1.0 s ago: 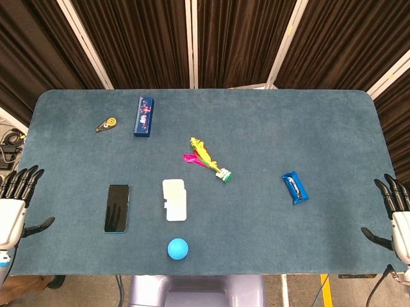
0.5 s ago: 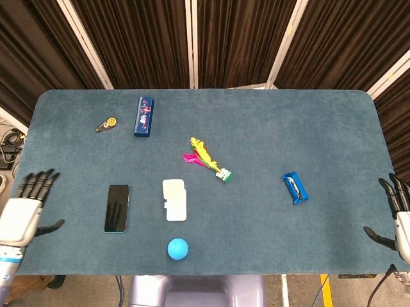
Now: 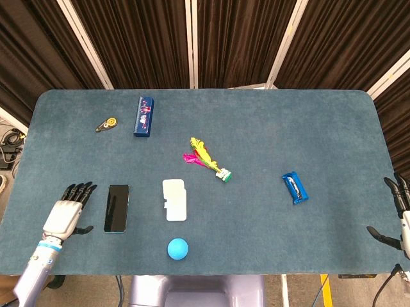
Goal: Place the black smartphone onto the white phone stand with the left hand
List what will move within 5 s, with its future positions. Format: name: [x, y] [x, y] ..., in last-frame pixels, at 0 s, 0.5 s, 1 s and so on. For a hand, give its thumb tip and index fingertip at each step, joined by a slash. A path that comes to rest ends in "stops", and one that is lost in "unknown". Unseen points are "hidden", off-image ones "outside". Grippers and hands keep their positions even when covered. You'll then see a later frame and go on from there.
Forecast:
black smartphone: [117, 209] [117, 209] [117, 209] [126, 209] [126, 209] [126, 209] [126, 209] [126, 209] [126, 210] [127, 182] [152, 170]
left robot hand: [92, 227]/[96, 185] [97, 222]/[100, 181] [104, 221]/[110, 181] [125, 221]/[134, 182] [121, 218]/[135, 179] [120, 221]/[147, 195] [112, 217]/[141, 199] [115, 219]/[144, 202] [116, 220]/[140, 206] [121, 195]/[142, 186] [145, 182]/[166, 182]
right robot hand: [368, 227]/[385, 178] [366, 227]/[382, 178] [367, 227]/[384, 178] [368, 227]/[384, 178] [368, 226]/[386, 178] [370, 224]/[385, 175] [376, 223]/[395, 175] [377, 222]/[396, 176] [376, 222]/[396, 175] [376, 223]/[396, 176] [379, 223]/[399, 176]

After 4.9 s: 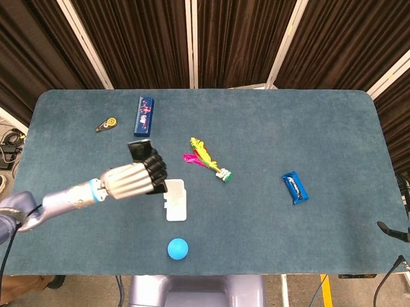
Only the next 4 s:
black smartphone: [148, 167] [166, 181] [168, 183] [171, 180] [172, 181] [175, 183] stops
left robot hand: [142, 182]/[163, 178] [156, 182]/[179, 194] [158, 184]/[183, 197] [159, 182]/[185, 194] [160, 183]/[186, 193] [161, 185]/[192, 193] [159, 185]/[204, 184] [157, 178]/[202, 177] [149, 160]/[182, 151]

